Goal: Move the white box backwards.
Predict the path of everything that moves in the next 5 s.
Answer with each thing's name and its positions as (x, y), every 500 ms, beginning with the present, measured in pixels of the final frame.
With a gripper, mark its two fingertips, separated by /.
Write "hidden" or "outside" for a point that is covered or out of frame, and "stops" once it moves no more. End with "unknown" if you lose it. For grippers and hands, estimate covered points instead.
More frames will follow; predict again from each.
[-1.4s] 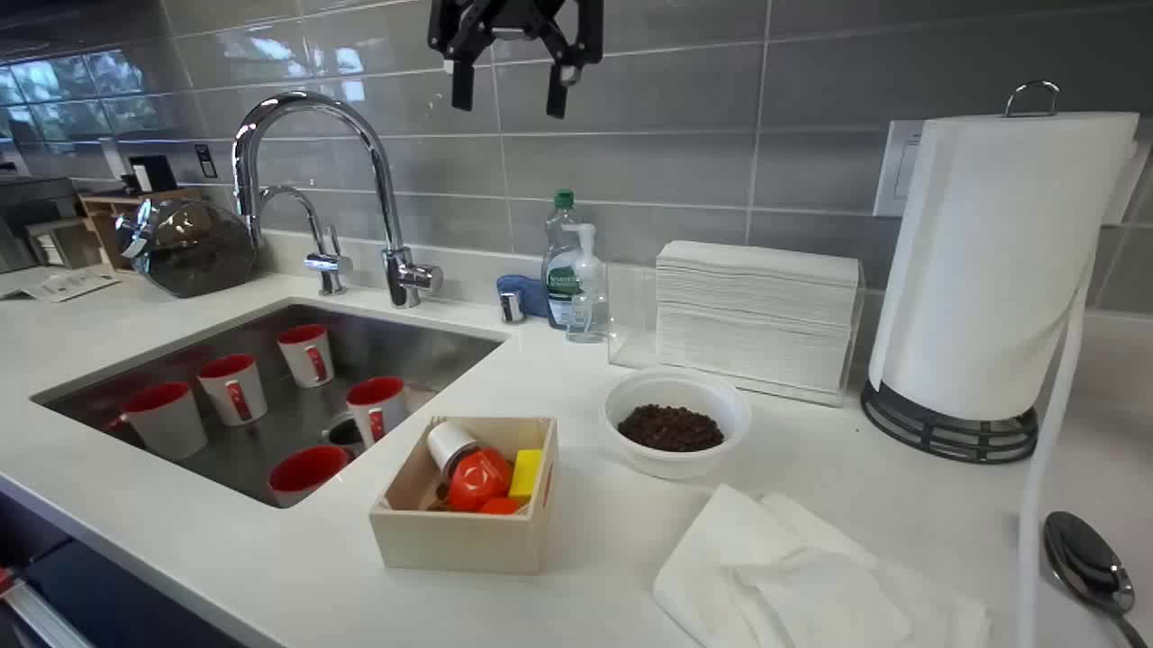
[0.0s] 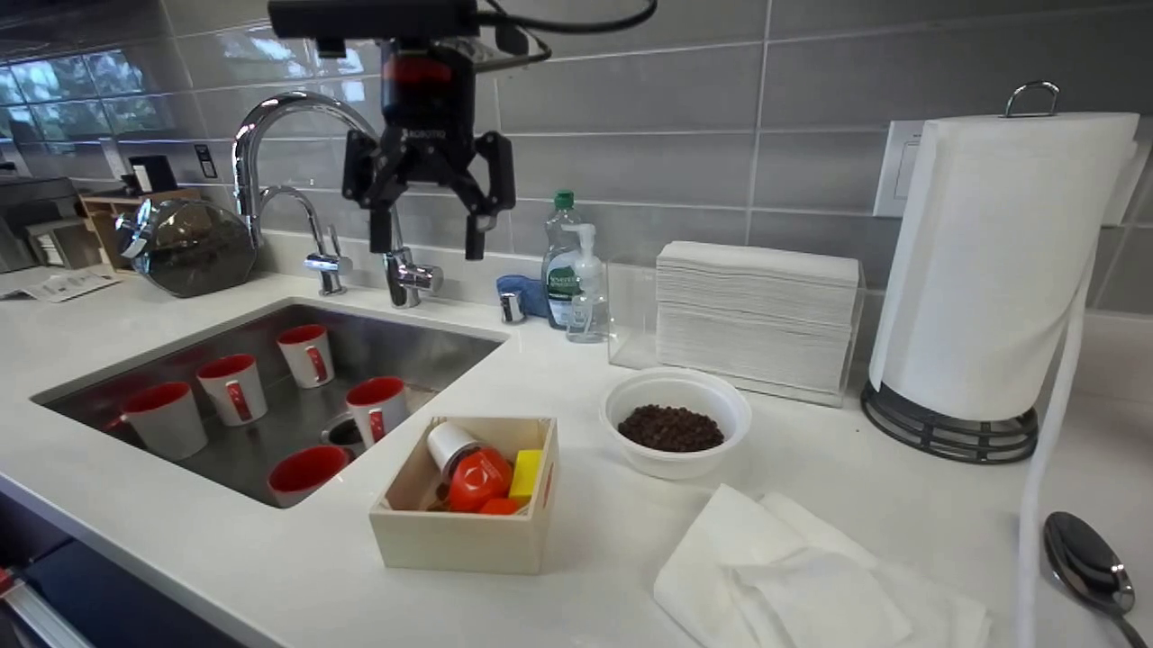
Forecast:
light wooden box with toy food: (468, 497) (468, 497) (468, 497) (468, 497) (468, 497) (464, 496) (459, 494) (459, 487) (475, 458) (498, 417) (517, 385)
black robot gripper: (380, 250)/(474, 257) (329, 345)/(421, 355) (327, 388)/(416, 399) (336, 418)/(423, 430) (346, 448)/(431, 461) (366, 460)/(424, 469) (386, 471)/(418, 478) (405, 476)/(416, 479) (424, 453)/(434, 455) (449, 416)/(458, 418) (465, 381)/(480, 382)

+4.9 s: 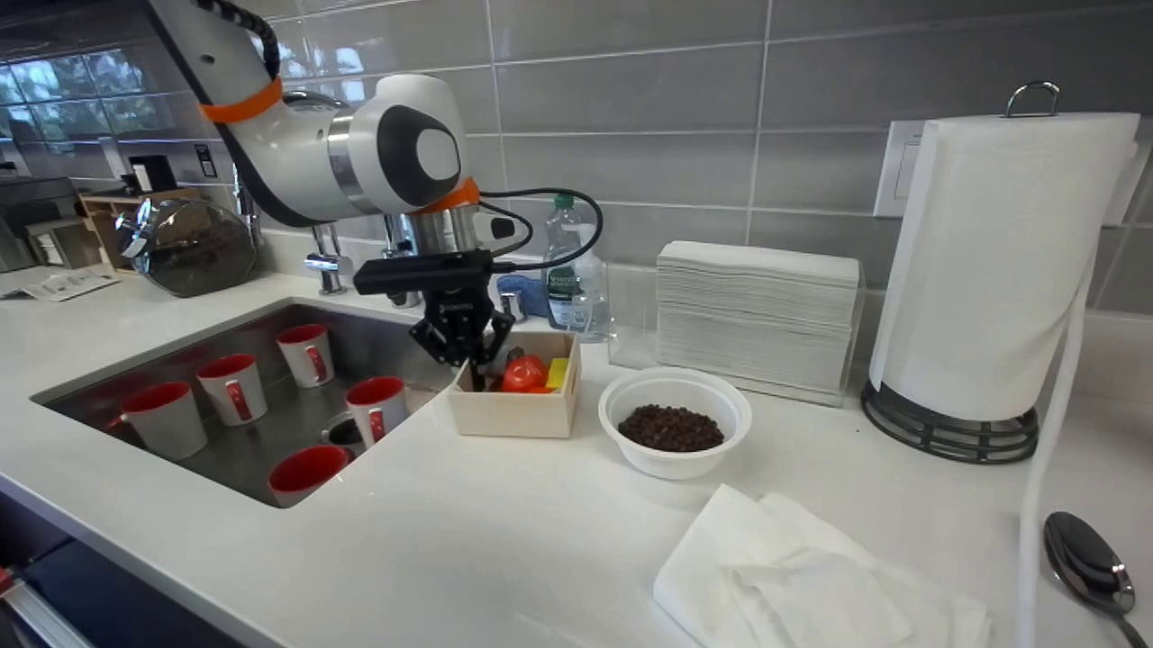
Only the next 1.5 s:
black robot gripper: (468, 387)/(477, 389) (456, 364)/(485, 363) (444, 342)/(493, 337) (432, 320)/(501, 313)

